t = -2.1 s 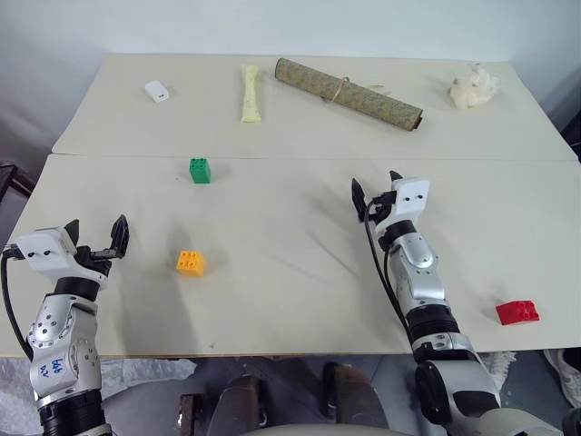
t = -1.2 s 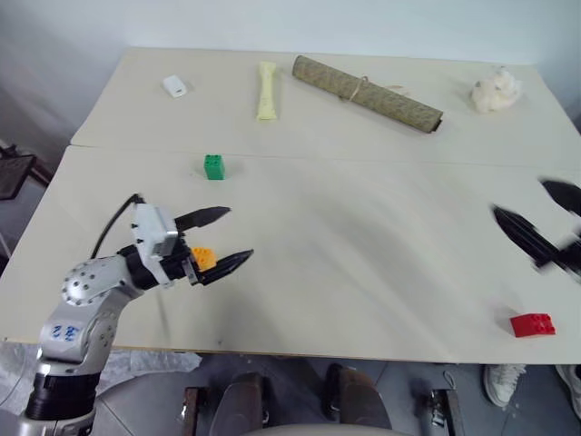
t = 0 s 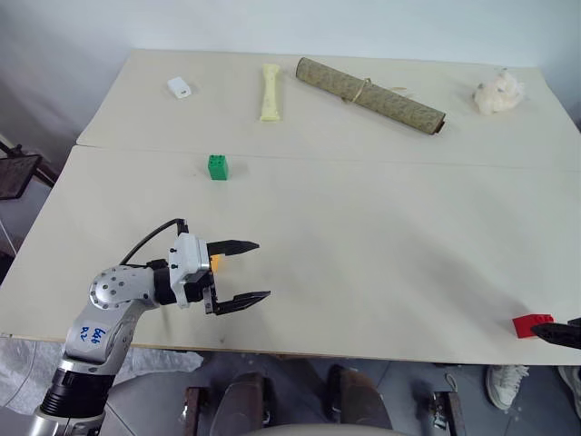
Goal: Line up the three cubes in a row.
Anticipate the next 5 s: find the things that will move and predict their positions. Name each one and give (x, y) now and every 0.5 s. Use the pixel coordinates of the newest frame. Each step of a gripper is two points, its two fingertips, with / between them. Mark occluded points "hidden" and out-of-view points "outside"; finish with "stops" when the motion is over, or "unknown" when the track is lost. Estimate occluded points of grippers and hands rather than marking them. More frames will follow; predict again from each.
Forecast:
red toy brick: (534, 325) (536, 323) (406, 223) (376, 214) (367, 212) (358, 210) (361, 211) stops
green toy brick: (217, 167) (217, 167) (202, 169) (200, 169) (199, 170) (197, 170) (202, 169) (203, 169) (206, 169) (206, 169) (235, 179)
orange toy brick: (206, 260) (205, 260) (192, 263) (190, 264) (189, 264) (188, 264) (192, 262) stops
left gripper: (260, 245)/(271, 292) (259, 242)/(271, 288) (237, 243)/(251, 287) (194, 248)/(217, 285) (147, 253)/(178, 282) (99, 258)/(140, 280) (105, 285)/(145, 298) (158, 260)/(197, 277) (141, 205)/(184, 224) (170, 149)/(210, 154) (212, 162)/(240, 174)
right gripper: (530, 329)/(570, 322) (522, 325)/(547, 316) (397, 236)/(406, 210) (385, 230)/(392, 200) (396, 233)/(404, 198) (407, 236)/(416, 195) (387, 264)/(398, 223) (383, 282)/(390, 240) (381, 264)/(389, 222) (379, 221)/(398, 183) (401, 230)/(423, 194)

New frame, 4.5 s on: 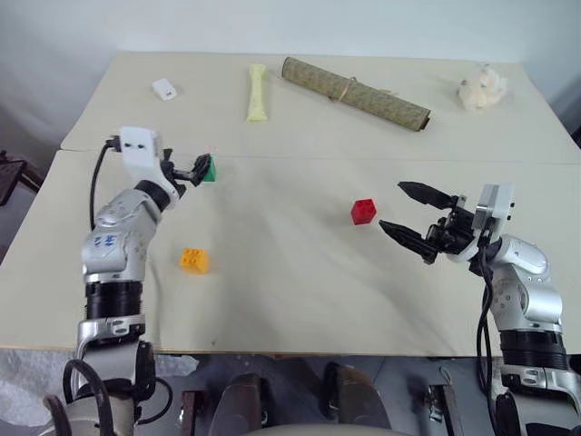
green toy brick: (206, 169) (235, 179) (264, 189) (300, 207) (315, 215) (316, 212) (311, 213) (310, 213) (305, 213) (310, 213) (314, 213)
orange toy brick: (194, 261) (195, 260) (196, 259) (199, 259) hidden hidden (196, 259) (196, 258) (191, 263) (205, 244) (234, 203)
left gripper: (170, 149)/(210, 154) (212, 162)/(240, 174) (255, 175)/(270, 194) (301, 196)/(308, 218) (317, 204)/(322, 226) (310, 187)/(314, 221) (228, 170)/(238, 209) (102, 262)/(137, 282) (163, 262)/(200, 279) (195, 240)/(220, 254) (232, 193)/(240, 216)
right gripper: (379, 221)/(398, 183) (401, 230)/(423, 194) (423, 240)/(449, 204) (439, 258)/(466, 222) (438, 271)/(466, 237) (426, 270)/(453, 235) (385, 258)/(403, 219) (344, 263)/(350, 215) (367, 277)/(369, 229) (369, 281)/(374, 236) (376, 274)/(386, 233)

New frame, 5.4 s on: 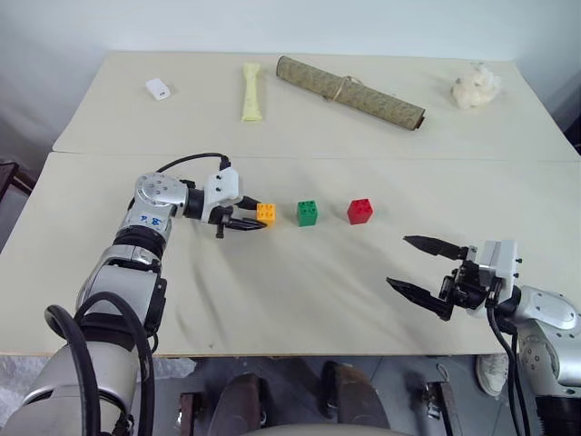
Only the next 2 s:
left gripper: (262, 204)/(268, 224) (261, 196)/(266, 232) (208, 214)/(217, 252) (229, 210)/(240, 245) (247, 201)/(258, 233)
right gripper: (386, 278)/(403, 238) (389, 282)/(410, 243) (394, 263)/(409, 224) (391, 264)/(406, 225) (390, 268)/(405, 229)

